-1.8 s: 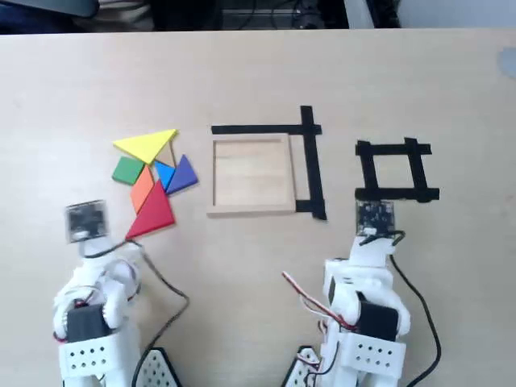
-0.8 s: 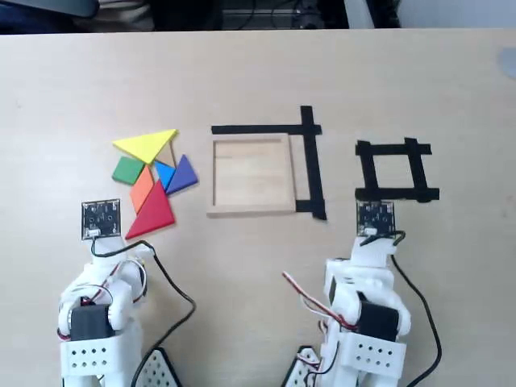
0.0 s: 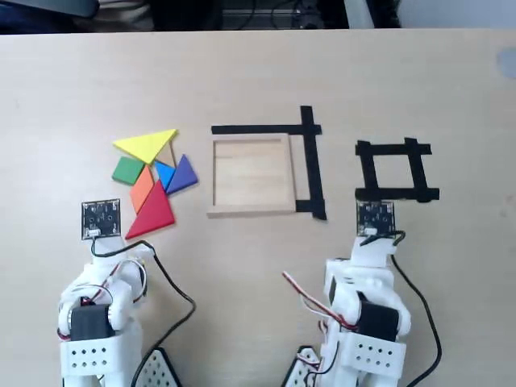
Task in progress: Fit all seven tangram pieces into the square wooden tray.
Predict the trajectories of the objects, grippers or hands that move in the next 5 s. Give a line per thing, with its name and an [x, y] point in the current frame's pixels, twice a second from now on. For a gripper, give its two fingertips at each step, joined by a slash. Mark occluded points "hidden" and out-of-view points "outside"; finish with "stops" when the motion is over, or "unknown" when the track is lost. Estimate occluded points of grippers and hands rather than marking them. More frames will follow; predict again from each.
left gripper: [113, 258]/[121, 257] [113, 258]/[121, 257] [113, 258]/[121, 257] [113, 258]/[121, 257] [113, 258]/[121, 257] [114, 257]/[122, 256] [109, 247]/[117, 246] [90, 203]/[98, 198] [98, 196]/[110, 193] [106, 188]/[122, 188] [114, 168]/[138, 172]
right gripper: [345, 260]/[355, 260] [345, 260]/[355, 260] [345, 260]/[355, 260] [345, 260]/[355, 260] [345, 260]/[355, 260] [345, 260]/[355, 260] [345, 260]/[355, 260] [353, 211]/[364, 213] [348, 199]/[362, 201] [344, 188]/[360, 190] [325, 184]/[342, 184]

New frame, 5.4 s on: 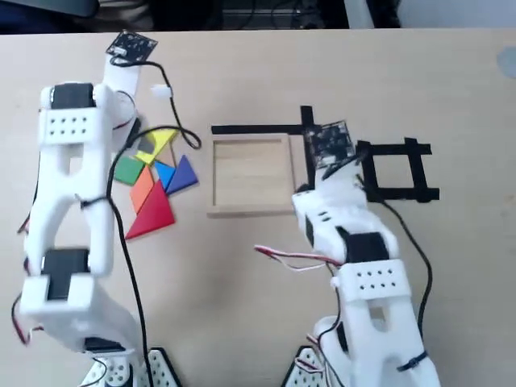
large yellow triangle: [146, 144] [146, 144] [147, 144] [146, 145] [146, 146] [145, 147] [147, 148] [147, 148] [148, 149] [152, 155] [156, 160]
green square: [127, 170] [128, 170] [129, 170] [128, 171] [128, 172] [127, 173] [127, 173] [127, 173] [126, 175] [121, 181] [115, 187]
orange parallelogram: [142, 189] [142, 189] [142, 189] [142, 189] [141, 189] [141, 190] [141, 190] [141, 190] [140, 191] [138, 196] [135, 200]
large red triangle: [153, 214] [153, 214] [153, 214] [153, 214] [153, 214] [153, 214] [153, 214] [153, 214] [153, 215] [152, 220] [151, 226]
small blue triangle: [164, 173] [164, 173] [164, 173] [165, 174] [165, 176] [165, 177] [165, 178] [165, 178] [165, 180] [164, 189] [163, 198]
medium purple triangle: [183, 177] [183, 177] [183, 177] [186, 179] [190, 182] [193, 184] [193, 184] [193, 184] [193, 184] stops
small tan triangle: [166, 155] [166, 155] [166, 155] [170, 157] [174, 159] [177, 161] stops
left gripper: [119, 145]/[152, 153] [116, 140]/[142, 152] [129, 140]/[155, 156] [130, 143]/[156, 160] [131, 146]/[157, 164] [132, 148]/[159, 167] [134, 146]/[167, 164] [134, 141]/[165, 160] [134, 146]/[164, 167] [137, 150]/[166, 173] [140, 155]/[169, 178]
right gripper: [303, 185]/[318, 182] [298, 190]/[312, 186] [294, 192]/[310, 187] stops

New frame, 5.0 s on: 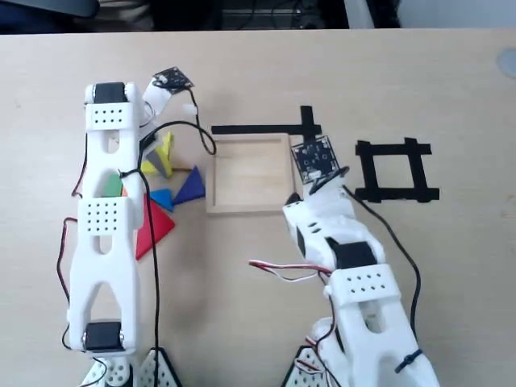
large yellow triangle: [156, 160] [154, 157] [153, 157] [149, 157] [146, 157] stops
left gripper: [140, 155]/[169, 178] [139, 154]/[168, 176] [137, 152]/[164, 174] [133, 151]/[159, 173] [128, 149]/[154, 169] [123, 143]/[148, 161] [119, 151]/[151, 168] [119, 151]/[156, 168] [121, 147]/[161, 163] [125, 144]/[165, 150] [124, 148]/[164, 147]
right gripper: [293, 193]/[309, 189] [293, 193]/[309, 189] [293, 193]/[309, 189] [293, 193]/[309, 189] [293, 193]/[309, 189] [293, 193]/[309, 189] [293, 193]/[309, 189] [293, 193]/[309, 189] [293, 193]/[309, 189] [302, 180]/[317, 176] [309, 162]/[322, 159]

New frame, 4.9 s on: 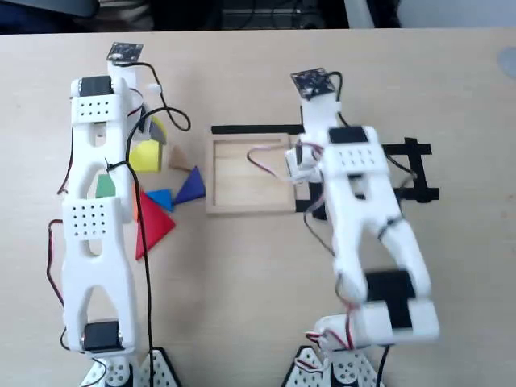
large yellow triangle: [145, 157] [144, 157] [144, 157] [144, 157] [143, 158] [140, 158] [126, 161] [103, 165] [83, 177] [68, 193] [65, 195]
green square: [110, 187] [110, 187] [110, 187] [110, 187] [110, 187] [110, 187] [108, 188] [105, 192] [103, 202] [102, 214] [102, 214]
left gripper: [126, 145]/[166, 145] [113, 149]/[151, 146] [114, 144]/[151, 142] [130, 143]/[169, 145] [131, 142]/[167, 151] [129, 143]/[164, 156] [117, 145]/[150, 158] [96, 152]/[129, 163] [79, 166]/[112, 175] [65, 182]/[98, 190] [63, 182]/[88, 189]
right gripper: [311, 166]/[325, 164] [288, 155]/[301, 151] [264, 160]/[277, 155] [263, 165]/[276, 159] stops

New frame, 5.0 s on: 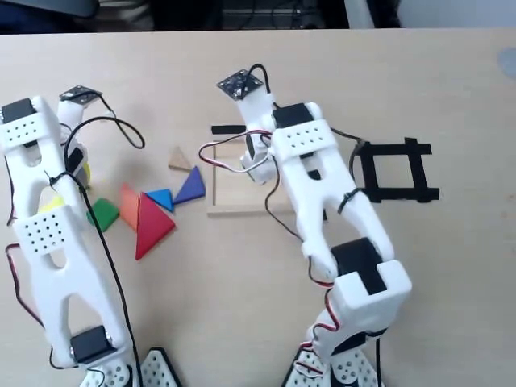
large yellow triangle: [65, 195] [61, 202] [61, 203] [61, 205] [60, 205] [57, 202] [56, 202] [57, 202] [57, 206] [55, 206] [51, 199]
left gripper: [63, 182]/[88, 189] [49, 168]/[82, 180] [45, 178]/[75, 189] [41, 188]/[69, 198] [40, 195]/[68, 207] [44, 200]/[77, 216] [43, 200]/[77, 217] [41, 202]/[78, 217] [38, 206]/[75, 223] [33, 205]/[69, 223] [31, 200]/[68, 216]

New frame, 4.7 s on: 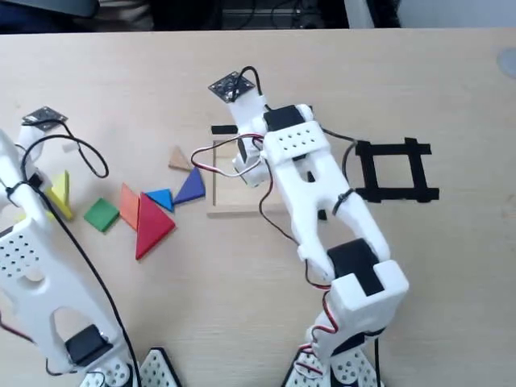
large yellow triangle: [52, 203] [50, 196] [49, 190] [56, 186] [79, 184] [83, 185] [83, 185] [83, 185] [83, 185] [84, 182] [84, 179]
left gripper: [31, 203]/[68, 220] [31, 197]/[68, 213] [31, 192]/[68, 207] [39, 185]/[70, 198] [42, 167]/[64, 175] [39, 172]/[59, 179] outside outside [29, 205]/[67, 207] [42, 197]/[79, 195] [63, 185]/[99, 175]
right gripper: [256, 168]/[269, 163] [256, 168]/[269, 163] [256, 168]/[269, 163] [256, 168]/[269, 163] [256, 168]/[269, 163] [249, 172]/[262, 165] [203, 170]/[214, 162] [148, 167]/[158, 157] [149, 172]/[159, 162] [169, 163]/[180, 155] [202, 145]/[214, 139]

